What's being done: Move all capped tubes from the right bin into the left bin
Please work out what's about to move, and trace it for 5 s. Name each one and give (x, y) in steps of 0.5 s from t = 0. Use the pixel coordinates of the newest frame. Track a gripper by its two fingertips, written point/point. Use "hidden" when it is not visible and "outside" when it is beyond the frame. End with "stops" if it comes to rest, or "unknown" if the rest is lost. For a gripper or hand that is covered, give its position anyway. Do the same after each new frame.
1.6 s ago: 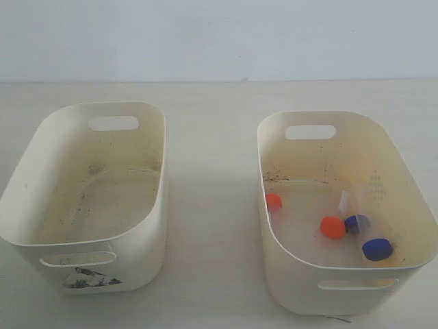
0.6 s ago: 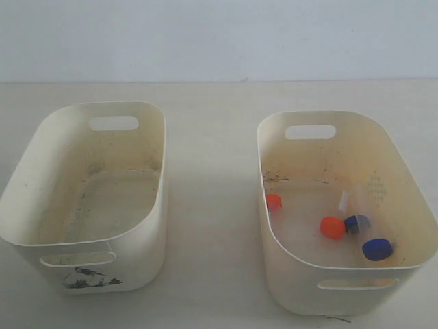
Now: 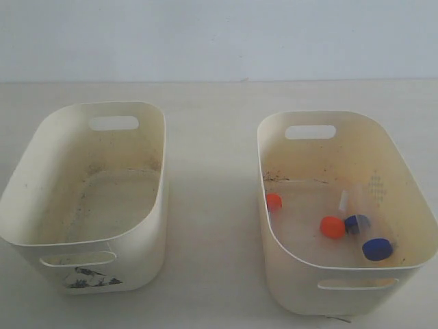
robot's right gripper: outside outside outside (336, 87)/(336, 87) (330, 116)/(330, 116) (325, 169)/(325, 169) (311, 192)/(311, 192) (312, 205)/(313, 205) (318, 209)/(318, 209) (337, 214)/(337, 214) (310, 214)/(310, 213)

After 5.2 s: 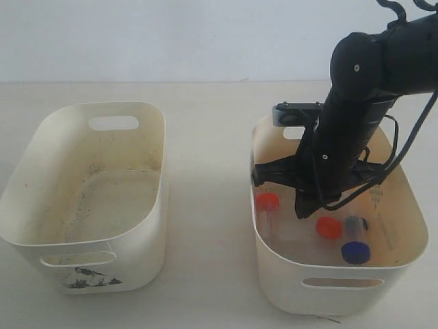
clear tube with blue cap: (353, 224) (331, 222) (308, 221) (308, 221) (310, 225) (312, 213) (251, 156) (157, 117) (114, 141) (121, 182) (124, 189)
clear tube with orange cap: (334, 207) (322, 200) (310, 193) (309, 193) (305, 187) (304, 183) stops
robot's right gripper: (300, 211)/(300, 211) (298, 211)/(298, 211) (274, 222)/(332, 227) (274, 222)/(328, 229) (293, 237)/(317, 239) (293, 220)/(317, 222) (298, 182)/(324, 183) (91, 110)/(119, 108) (90, 136)/(116, 133) (94, 131)/(104, 129) (172, 138)/(173, 138)

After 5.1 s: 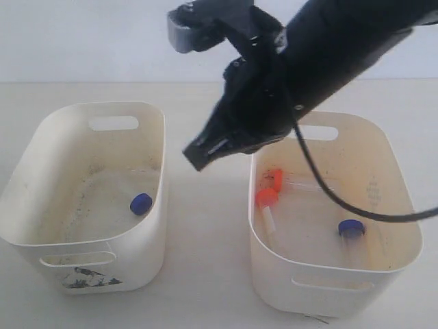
clear tube with blue cap: (125, 188) (133, 183) stops
clear tube with orange cap: (305, 183) (305, 183) (305, 183) (305, 183) (305, 183) (305, 183) (305, 183) (306, 186) (309, 188) (316, 154) (252, 129)
robot's right gripper: (205, 145)/(206, 144) (317, 126)/(317, 125) (324, 152)/(324, 152) (319, 184)/(319, 184) (311, 179)/(311, 179) (299, 179)/(299, 178) (295, 200)/(300, 156) (292, 210)/(297, 167) (297, 203)/(299, 183) (311, 173)/(316, 152) (254, 115)/(272, 99)

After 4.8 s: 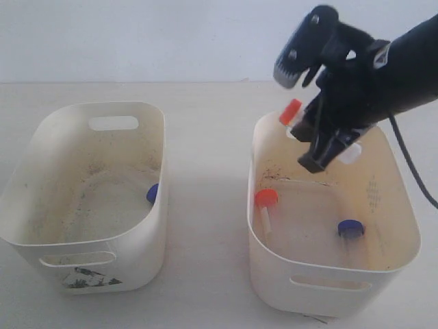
clear tube with orange cap: (320, 133) (149, 124) (84, 189) (63, 217) (58, 218) stops
robot's right gripper: (303, 141)/(314, 120) (109, 103)/(137, 88) (48, 139)/(103, 112) (130, 52)/(130, 52) (303, 58)/(303, 58) (393, 25)/(393, 25) outside outside (346, 94)/(347, 94) (317, 160)/(317, 160) (315, 199)/(315, 199)

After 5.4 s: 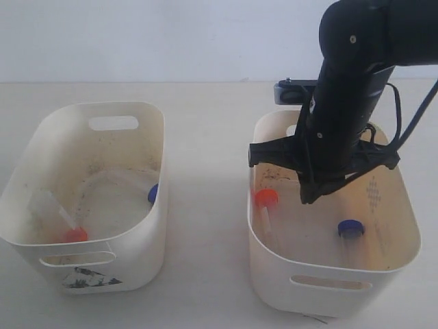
clear tube with orange cap: (271, 221) (271, 221) (271, 221) (271, 221) (268, 220) (264, 219) (272, 220) (282, 222) (293, 223) (297, 158) (185, 58)
clear tube with blue cap: (355, 250) (355, 250) (355, 250) (355, 250) (349, 252) (343, 253) (340, 254) stops
plain cream plastic bin: (330, 212) (330, 212) (330, 212) (330, 212) (321, 211) (312, 211) (309, 211) stops
robot's right gripper: (306, 195)/(306, 195) (306, 191)/(306, 191) (308, 205)/(308, 205) (304, 217)/(304, 217) (267, 203)/(327, 212) (252, 191)/(312, 204) (261, 216)/(304, 223) (273, 224)/(295, 226) (276, 232)/(297, 231) (278, 174)/(302, 173) (169, 76)/(193, 78)

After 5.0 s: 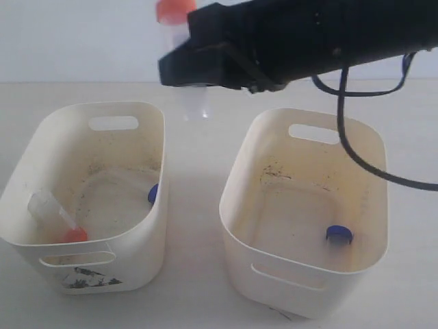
clear tube with orange cap: (185, 58) (101, 119) (96, 173) (98, 203) stops
robot's right gripper: (169, 76)/(193, 78) (75, 118)/(105, 113) (84, 113)/(85, 113) (216, 111)/(217, 111) (294, 118)/(295, 118) (317, 159)/(318, 159) (302, 153)/(303, 153) (308, 157)/(309, 157) (304, 184)/(305, 185) (298, 190)/(299, 190) (302, 195)/(303, 195)

